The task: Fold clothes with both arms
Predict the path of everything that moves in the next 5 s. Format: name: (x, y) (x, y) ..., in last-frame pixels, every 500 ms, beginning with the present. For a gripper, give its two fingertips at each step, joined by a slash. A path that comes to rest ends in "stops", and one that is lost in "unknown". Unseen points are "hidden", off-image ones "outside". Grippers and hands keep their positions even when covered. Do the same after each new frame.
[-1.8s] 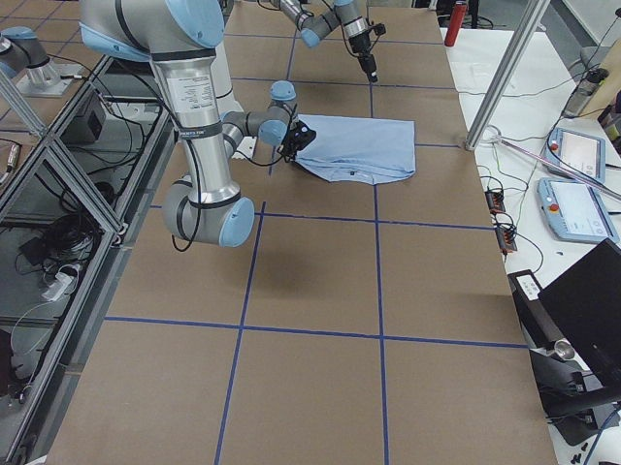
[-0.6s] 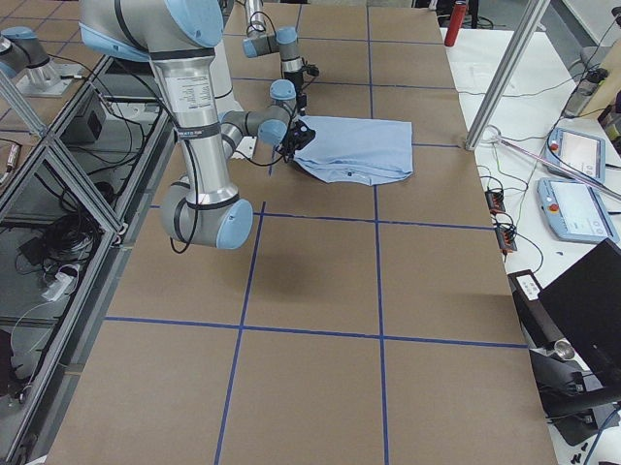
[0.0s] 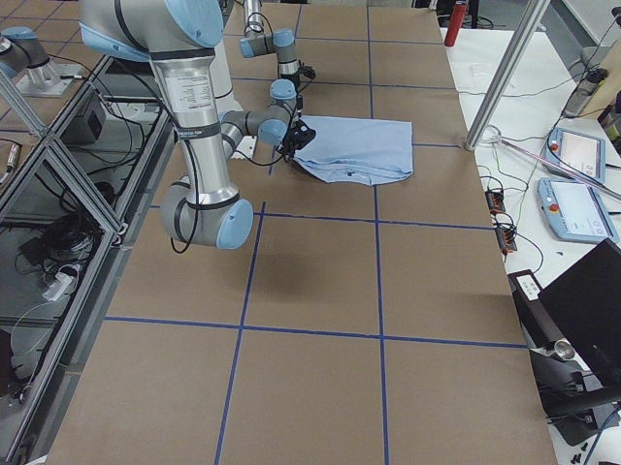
light blue shirt: (353, 149) (353, 149) (352, 148) (350, 147) (339, 144) (347, 143) (353, 143) (356, 144) stops
robot's left gripper: (295, 116)/(299, 119) (294, 116)/(298, 119) (291, 118)/(292, 119) (288, 111)/(289, 111) (270, 100)/(270, 100) (309, 87)/(309, 87) (346, 85)/(346, 85) (357, 87)/(357, 87) (375, 94)/(375, 95) (401, 89)/(403, 92) (388, 81)/(390, 83)
robot's right gripper: (293, 156)/(292, 157) (293, 156)/(292, 157) (292, 156)/(292, 157) (291, 155)/(290, 156) (283, 147)/(282, 147) (313, 137)/(312, 138) (352, 134)/(351, 135) (367, 132)/(366, 133) (385, 140)/(382, 142) (413, 137)/(400, 151) (400, 134)/(386, 151)

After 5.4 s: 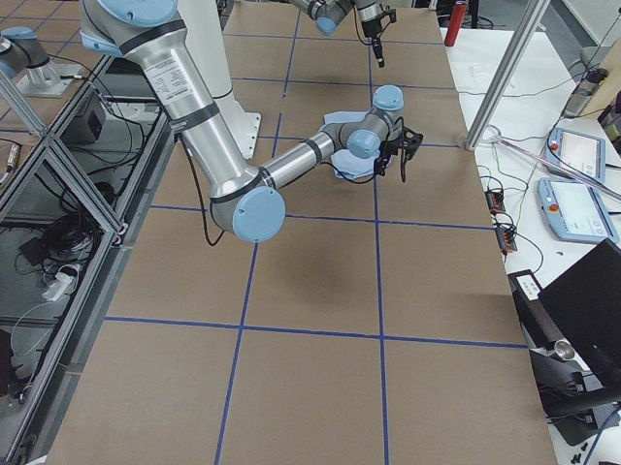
robot's left gripper: (382, 66)/(382, 69) (381, 61)/(380, 63) (381, 61)/(380, 63) (381, 60)/(380, 63) (380, 64)/(380, 67) (377, 80)/(377, 83) (385, 56)/(383, 60) (385, 11)/(383, 16) outside/(371, 2) outside/(359, 2) outside/(359, 1)
robot's right gripper: (394, 155)/(382, 174) (371, 159)/(367, 167) (360, 150)/(360, 150) (375, 158)/(375, 158) (406, 163)/(406, 163) (416, 180)/(416, 180) (410, 244)/(410, 244) (397, 289)/(398, 292) (364, 290)/(363, 315) (350, 284)/(347, 316) (345, 281)/(342, 313)

